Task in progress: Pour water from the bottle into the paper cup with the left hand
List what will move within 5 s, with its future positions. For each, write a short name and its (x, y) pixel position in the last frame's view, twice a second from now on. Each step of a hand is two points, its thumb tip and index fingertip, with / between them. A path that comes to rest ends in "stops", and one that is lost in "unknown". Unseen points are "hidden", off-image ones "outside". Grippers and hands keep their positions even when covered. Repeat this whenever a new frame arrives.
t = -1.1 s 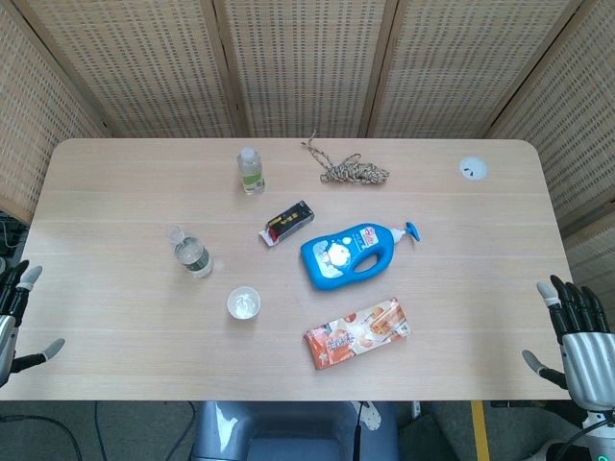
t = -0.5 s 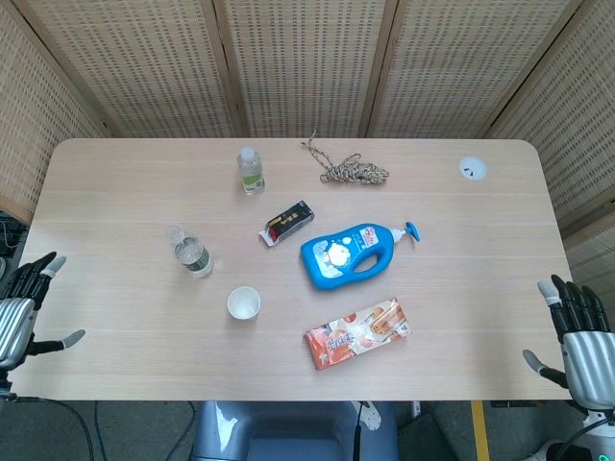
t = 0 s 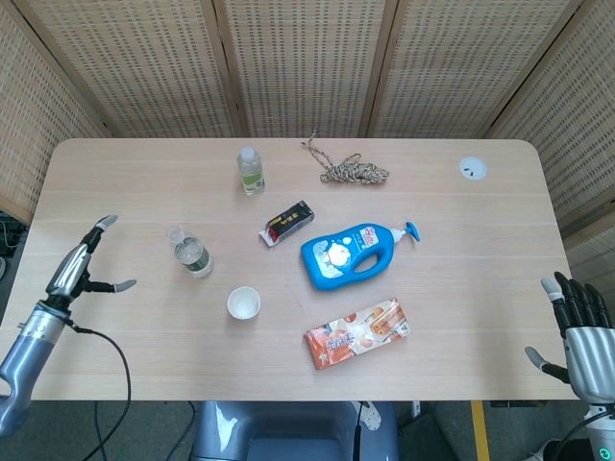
clear uncapped water bottle with dark label: (191, 254) (191, 254) (191, 254) (192, 250) (185, 240) (170, 237) (169, 252) (179, 269) (187, 276) stops
left robot hand: (135, 281)/(116, 216) (182, 272)/(164, 212) (202, 269)/(188, 211) (206, 258)/(194, 210) (198, 249)/(190, 214) (180, 250)/(178, 217) (170, 269)/(177, 233) (176, 285)/(189, 250) (184, 291)/(199, 259) stops
right robot hand: (527, 348)/(542, 279) (530, 343)/(549, 274) (532, 340)/(551, 271) (531, 339)/(549, 271) (530, 340)/(548, 271) (529, 342)/(547, 273) (532, 343)/(550, 274) (536, 343)/(556, 275) (538, 343)/(560, 275) (540, 343)/(563, 274) (542, 343)/(566, 274)

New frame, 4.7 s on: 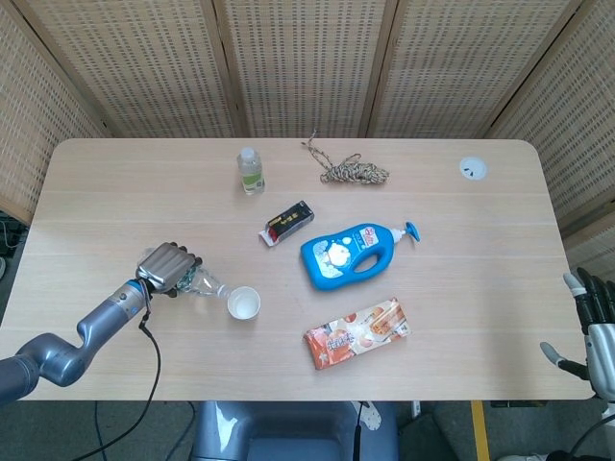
clear uncapped water bottle with dark label: (185, 275) (185, 274) (187, 275) (187, 274) (195, 272) (188, 250) (199, 250) (207, 252) (212, 254) (216, 258) (217, 260)
left robot hand: (182, 292)/(201, 261) (183, 291)/(203, 260) (184, 292)/(205, 260) (184, 292)/(204, 260) (192, 286)/(205, 253) (198, 262)/(197, 231) (214, 258)/(208, 231) (222, 258)/(218, 234) (227, 262)/(225, 237) (231, 269)/(222, 230) (229, 276)/(212, 222)
right robot hand: (541, 343)/(564, 274) (542, 343)/(567, 274) (544, 345)/(569, 275) (544, 345)/(569, 275) (540, 346)/(563, 276) (538, 345)/(558, 276) (536, 344)/(555, 276) stops

